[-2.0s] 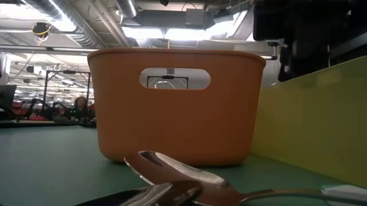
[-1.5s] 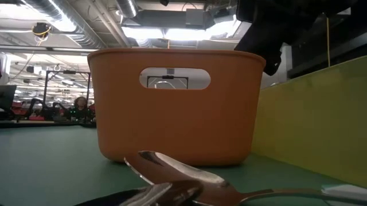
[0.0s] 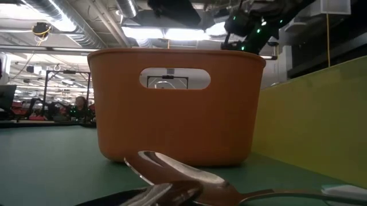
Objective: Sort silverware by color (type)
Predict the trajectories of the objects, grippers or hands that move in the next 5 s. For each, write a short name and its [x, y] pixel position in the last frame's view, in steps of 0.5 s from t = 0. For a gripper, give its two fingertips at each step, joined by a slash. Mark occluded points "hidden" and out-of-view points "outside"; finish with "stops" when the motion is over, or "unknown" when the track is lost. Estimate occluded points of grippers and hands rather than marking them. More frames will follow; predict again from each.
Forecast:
silver utensil: hidden hidden hidden hidden hidden hidden hidden hidden [201, 65] [204, 60] [202, 73]
left gripper: [194, 26]/[200, 21] [195, 32]/[202, 26] [194, 33]/[201, 26] [194, 33]/[201, 26] [194, 33]/[201, 27] [194, 29]/[201, 22] [193, 24]/[200, 15] [191, 20]/[198, 11] [186, 17]/[195, 9] [185, 12]/[193, 6] [182, 5]/[189, 1]
right gripper: [217, 104]/[231, 105] [215, 117]/[229, 118] [215, 127]/[228, 128] [215, 132]/[227, 133] [218, 133]/[223, 133] [218, 133]/[222, 133] [215, 127]/[219, 127] [211, 106]/[215, 106] [208, 76]/[212, 76] [207, 59]/[211, 59] [213, 77]/[217, 77]

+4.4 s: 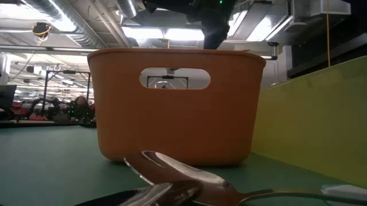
silver utensil: [205, 57] [202, 73] hidden hidden hidden hidden hidden hidden hidden hidden hidden
left gripper: [186, 14]/[194, 7] [182, 5]/[189, 1] outside outside outside outside outside outside outside outside outside
right gripper: [205, 56]/[209, 56] [213, 71]/[217, 71] [216, 101]/[220, 101] [219, 126]/[223, 126] [221, 135]/[225, 135] stops

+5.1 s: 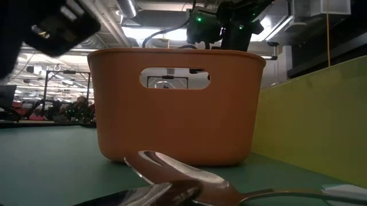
metal spoon with white tape: [227, 187] [227, 187] [227, 187] [227, 186] [231, 184] [234, 183] stops
shiny metal spoon: [140, 198] [140, 198] [140, 198] [126, 197] [63, 185] [13, 176] hidden hidden hidden hidden hidden
right gripper: [220, 136]/[224, 136] [218, 136]/[222, 136] [217, 135]/[221, 135] [217, 135]/[221, 135] [217, 135]/[221, 135] [217, 135]/[221, 135] [217, 135]/[221, 135] [217, 135]/[221, 135] [217, 135]/[221, 135] [216, 135]/[224, 135] [214, 126]/[225, 127]

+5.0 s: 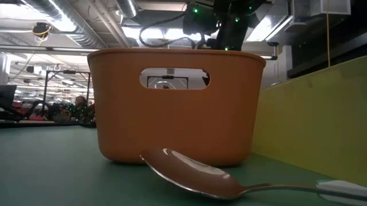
shiny metal spoon: hidden hidden [115, 10] [179, 21] [209, 29] [197, 70] hidden hidden hidden hidden hidden
left gripper: outside outside [91, 27]/[99, 24] [162, 36]/[170, 31] [194, 46]/[203, 41] [187, 80]/[196, 75] [180, 107]/[189, 102] [175, 125]/[185, 121] [169, 141]/[186, 136] [179, 109]/[198, 102] outside
right gripper: [214, 126]/[225, 127] [217, 98]/[227, 100] [224, 60]/[232, 63] outside outside outside outside outside outside outside outside

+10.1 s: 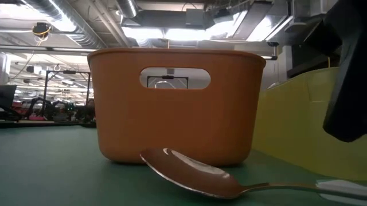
metal spoon with white tape: [234, 183] [234, 183] [234, 183] [234, 183] [235, 182] [251, 179] [244, 181] [236, 183] [228, 185] [220, 184] [218, 181]

